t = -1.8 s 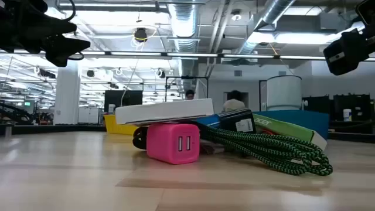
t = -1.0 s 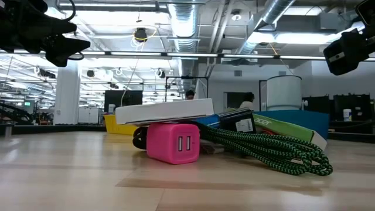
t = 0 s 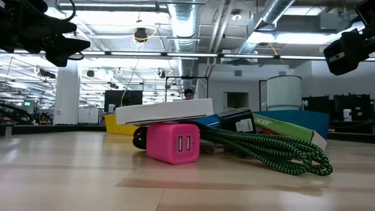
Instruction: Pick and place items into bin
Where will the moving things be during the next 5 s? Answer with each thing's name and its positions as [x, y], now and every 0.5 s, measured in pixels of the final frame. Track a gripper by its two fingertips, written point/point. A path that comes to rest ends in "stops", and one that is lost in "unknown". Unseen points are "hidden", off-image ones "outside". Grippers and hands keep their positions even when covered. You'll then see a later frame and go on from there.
robot's right gripper: outside/[346, 36] outside/[346, 36] outside/[346, 36] outside/[346, 36] outside/[346, 29] outside/[330, 4] [324, 41]/[308, 54] [316, 30]/[301, 42] [303, 20]/[282, 27] [270, 72]/[255, 73] [267, 88]/[253, 94]

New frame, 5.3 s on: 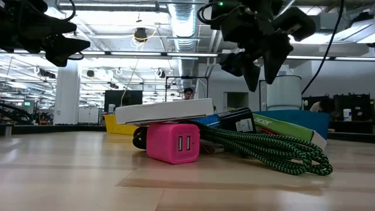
robot's right gripper: [267, 83]/[253, 91] [255, 80]/[241, 87] [250, 100]/[237, 106] [250, 99]/[237, 106] [249, 105]/[236, 112] [248, 104]/[235, 112] [253, 113]/[240, 121] [256, 114]/[242, 123] [257, 117]/[243, 126] [257, 115]/[242, 125] [257, 121]/[243, 131]

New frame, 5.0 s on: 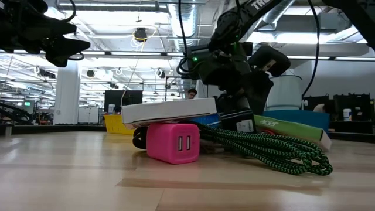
green and white Acer box: [280, 131] [281, 130] [279, 129] [273, 129] [273, 129] [276, 127] [276, 119] [271, 109] [253, 90] [247, 80] [260, 91]
black adapter with white label: [237, 124] [238, 125] [238, 125] [237, 128] [240, 133] stops
robot's right gripper: [257, 121]/[243, 131] [255, 122]/[241, 132] [250, 124]/[242, 130] [244, 127]/[243, 127] [248, 129]/[248, 129] [251, 118]/[251, 118] [255, 105]/[255, 105] [259, 93]/[259, 93] [239, 72]/[239, 72] [249, 62]/[249, 62] [252, 71]/[252, 71]

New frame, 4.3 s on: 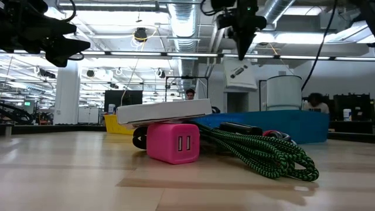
green and white Acer box: [240, 75] [254, 86] [268, 97] [281, 108] [278, 109] [276, 109] hidden hidden hidden hidden hidden
robot's right gripper: [241, 59]/[241, 59] [249, 67]/[249, 67] [262, 83]/[262, 83] [276, 93]/[276, 93] [273, 94]/[273, 94] [271, 94]/[270, 95] [271, 89]/[270, 91] [227, 55]/[229, 64] [230, 36]/[228, 47] [242, 11]/[246, 21] outside/[254, 21]

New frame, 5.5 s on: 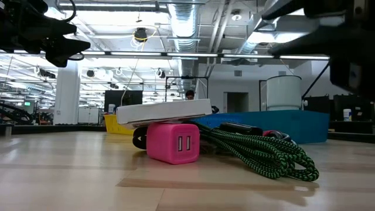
robot's right gripper: [263, 22]/[268, 52] [233, 14]/[250, 70] [223, 47]/[245, 95] [220, 55]/[242, 100] [219, 55]/[241, 100] [209, 69]/[232, 112] [196, 69]/[220, 112] [194, 72]/[219, 114] [192, 77]/[217, 119] [182, 79]/[207, 122] [180, 87]/[206, 129]

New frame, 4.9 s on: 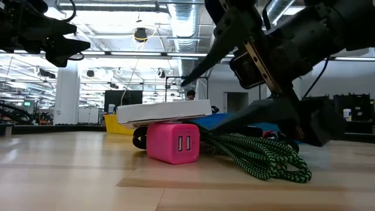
flat white box: [165, 113] [164, 113] [164, 113] [162, 113] [160, 114] [160, 114] [162, 103] [191, 82] [227, 66] [259, 56] [275, 68]
robot's right gripper: [182, 87]/[208, 129] [179, 89]/[205, 130] [181, 94]/[202, 127] [185, 103]/[196, 120] [188, 107]/[195, 118] [190, 105]/[197, 117] [189, 88]/[195, 100] [215, 70]/[222, 80] [252, 48]/[257, 56] [281, 45]/[284, 48] [294, 59]/[296, 61]

